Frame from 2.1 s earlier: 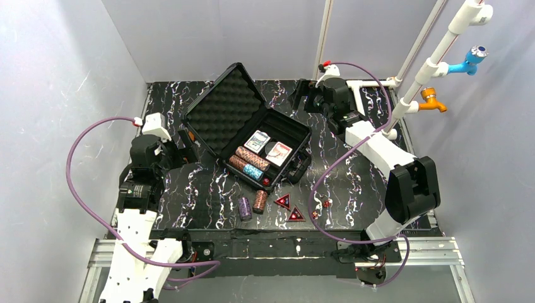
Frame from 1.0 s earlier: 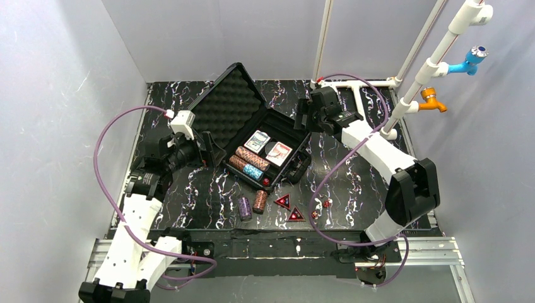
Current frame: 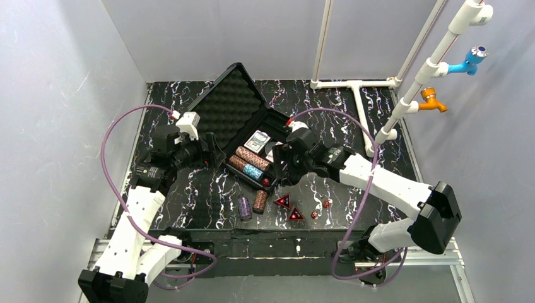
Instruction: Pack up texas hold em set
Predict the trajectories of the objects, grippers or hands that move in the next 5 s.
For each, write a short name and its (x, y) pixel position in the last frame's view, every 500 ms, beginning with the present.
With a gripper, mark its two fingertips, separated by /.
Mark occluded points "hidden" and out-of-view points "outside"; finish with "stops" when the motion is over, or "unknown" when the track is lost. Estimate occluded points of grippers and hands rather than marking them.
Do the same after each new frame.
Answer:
robot's left gripper: (204, 151)/(223, 154) (191, 151)/(212, 152) (183, 152)/(205, 151) stops
robot's right gripper: (273, 172)/(297, 167) (260, 179)/(285, 177) (254, 192)/(280, 191) (254, 192)/(277, 195) (253, 195)/(271, 197) (253, 198)/(269, 200) (254, 200)/(267, 201) (255, 201)/(266, 202) (259, 206)/(270, 203) (262, 210)/(280, 204) (261, 208)/(275, 204)

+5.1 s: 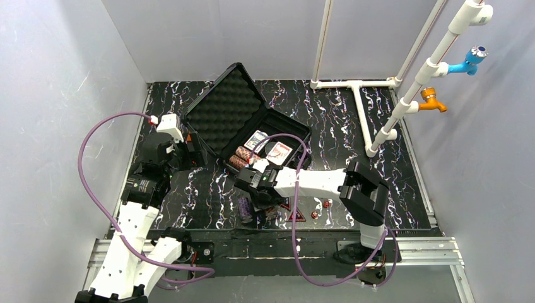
brown poker chip stack: (268, 208) (266, 208) (265, 208) hidden hidden hidden hidden hidden hidden hidden (268, 128)
robot's right gripper: (261, 208)/(275, 204) (262, 207)/(272, 203) (257, 211)/(267, 205) (254, 193)/(263, 185) (264, 167)/(272, 158) (286, 137)/(295, 130) (283, 131)/(290, 123) (276, 126)/(283, 118) (272, 128)/(278, 120) (270, 130)/(276, 123) (267, 132)/(272, 125)

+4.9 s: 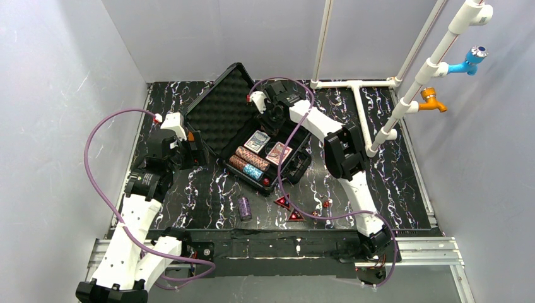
robot's left gripper: (183, 152)/(205, 151) (183, 152)/(205, 151) (183, 152)/(205, 151) (183, 152)/(205, 151) (183, 151)/(205, 150) (183, 152)/(208, 150) (192, 169)/(215, 167) (203, 184)/(224, 181) (212, 192)/(232, 189) (226, 199)/(243, 197) (232, 202)/(248, 201)
robot's right gripper: (267, 132)/(272, 124) (265, 131)/(270, 123) (264, 130)/(269, 123) (261, 129)/(269, 118) (258, 118)/(268, 104) (258, 115)/(275, 98) (265, 118)/(286, 106) (268, 122)/(290, 111) (270, 123)/(292, 112) (275, 127)/(297, 118) (277, 129)/(300, 120)

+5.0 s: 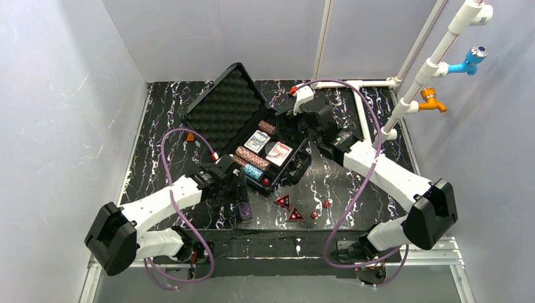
purple poker chip stack: (245, 208) (245, 208) (245, 208) (245, 208) (245, 208) (242, 209) (242, 209) (242, 208) (241, 195) (242, 184) (246, 176)
robot's left gripper: (232, 202)/(248, 200) (235, 205)/(249, 204) (237, 207)/(250, 206) (236, 207)/(251, 205) (236, 206)/(251, 205) (235, 204)/(248, 203) (238, 205)/(247, 204) (239, 201)/(248, 200) (238, 194)/(247, 194) (236, 181)/(245, 182) (235, 167)/(243, 168)
robot's right gripper: (277, 128)/(299, 119) (278, 129)/(300, 120) (278, 130)/(301, 121) (278, 130)/(301, 121) (278, 130)/(301, 121) (278, 130)/(301, 121) (278, 130)/(301, 121) (279, 133)/(301, 124) (274, 142)/(295, 132) (266, 148)/(283, 136) (260, 159)/(270, 143)

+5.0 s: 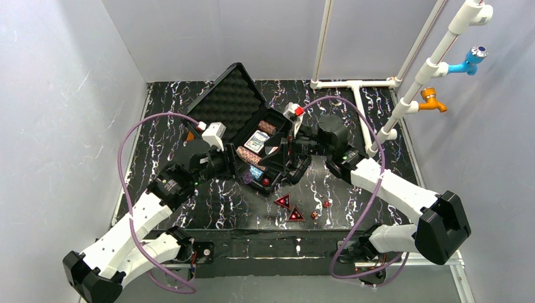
purple poker chip stack: (246, 176) (248, 172) (250, 168) (250, 167) (251, 167) (252, 165) (255, 160) (267, 153) (274, 152) hidden hidden
robot's left gripper: (241, 163)/(248, 164) (244, 157)/(251, 159) (245, 152)/(252, 154) (246, 151)/(252, 153) (246, 151)/(252, 153) (232, 145)/(251, 154) (208, 143)/(232, 152) (188, 145)/(215, 151) (182, 148)/(210, 153) (179, 149)/(207, 153) (177, 149)/(206, 153)
robot's right gripper: (258, 162)/(264, 143) (253, 166)/(256, 149) (245, 175)/(247, 159) (244, 170)/(245, 162) (244, 170)/(245, 162) (246, 174)/(247, 166) (253, 172)/(256, 163) (271, 163)/(277, 153) (283, 165)/(288, 154) (283, 166)/(288, 156) (286, 164)/(292, 154)

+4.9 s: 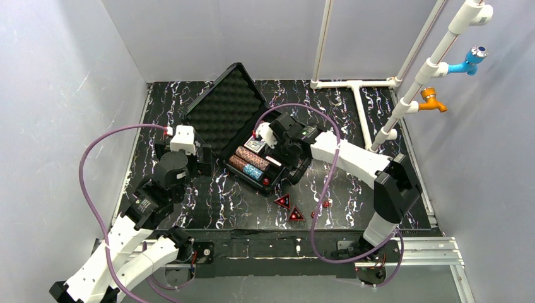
robot's right gripper: (284, 164)/(290, 154) (284, 154)/(290, 144) (289, 143)/(294, 134) (288, 145)/(293, 136) (287, 145)/(291, 136) (283, 142)/(288, 133) (280, 141)/(287, 127) (283, 123)/(293, 113) (291, 135)/(296, 132) (288, 140)/(292, 138) (287, 142)/(292, 138)

